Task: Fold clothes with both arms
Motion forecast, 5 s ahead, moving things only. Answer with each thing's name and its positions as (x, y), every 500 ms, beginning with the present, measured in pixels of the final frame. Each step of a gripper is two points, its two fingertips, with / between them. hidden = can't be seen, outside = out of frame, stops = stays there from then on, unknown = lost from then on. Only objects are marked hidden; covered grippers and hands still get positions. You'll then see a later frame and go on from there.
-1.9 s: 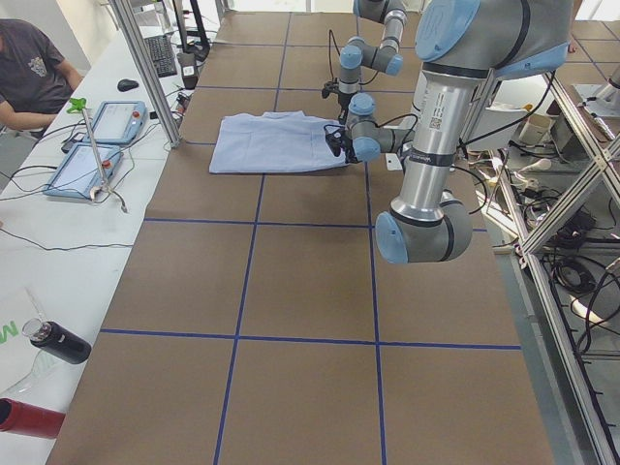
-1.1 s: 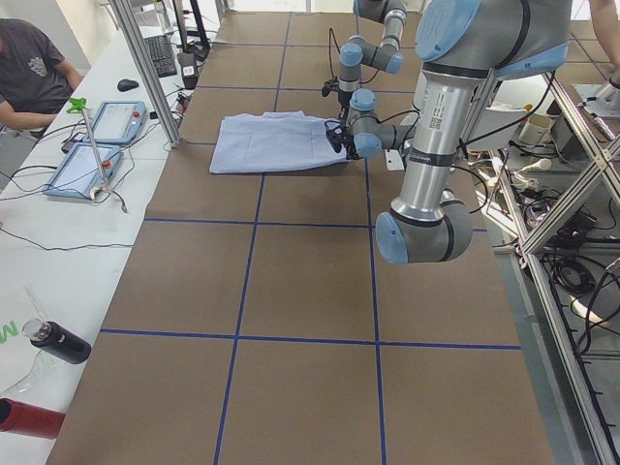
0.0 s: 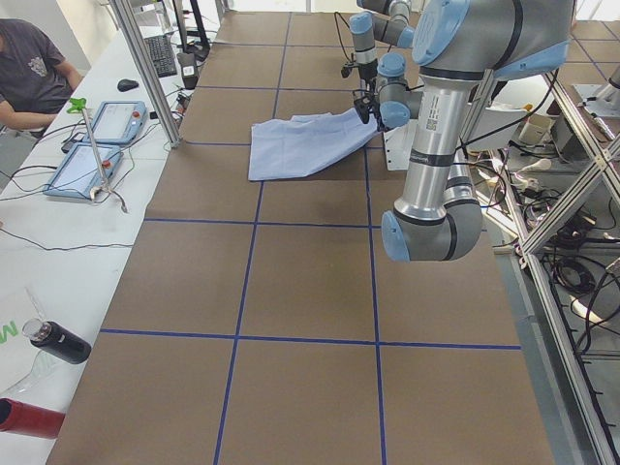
light blue shirt: (306, 144) (310, 145) (305, 147) (299, 149) (292, 150) (287, 149) (285, 148) stops
robot's left gripper: (378, 132)/(378, 131) (383, 127)/(383, 126) (363, 126)/(363, 126) (322, 130)/(322, 129) (291, 145)/(290, 145) (280, 146)/(280, 146) (263, 151)/(263, 151) (256, 156)/(256, 155) (256, 160)/(255, 151) (249, 166)/(245, 146) (236, 185)/(238, 164)
robot's right gripper: (374, 109)/(374, 109) (371, 101)/(371, 101) (347, 100)/(347, 100) (312, 101)/(312, 101) (286, 109)/(287, 109) (274, 104)/(274, 104) (263, 110)/(263, 110) (259, 116)/(259, 115) (257, 118)/(260, 115) (255, 119)/(263, 110) (250, 108)/(255, 97)

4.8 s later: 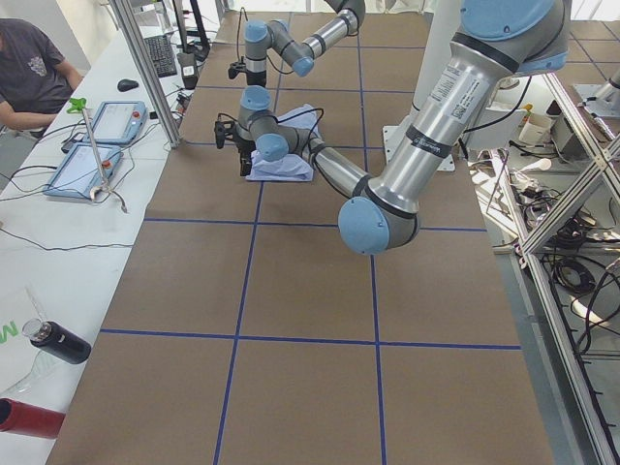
robot's left gripper: (243, 176)/(242, 155) (217, 206)/(224, 184) (203, 256)/(215, 230) (214, 300)/(229, 272) (230, 322)/(243, 292) (243, 337)/(257, 305) (262, 341)/(272, 307) (265, 335)/(273, 301) stops
robot's right gripper: (254, 117)/(260, 106) (245, 83)/(248, 71) (254, 45)/(255, 35) (272, 20)/(270, 12) (279, 14)/(279, 4) (295, 14)/(296, 5) (308, 14)/(310, 7) (313, 10)/(317, 3) stops

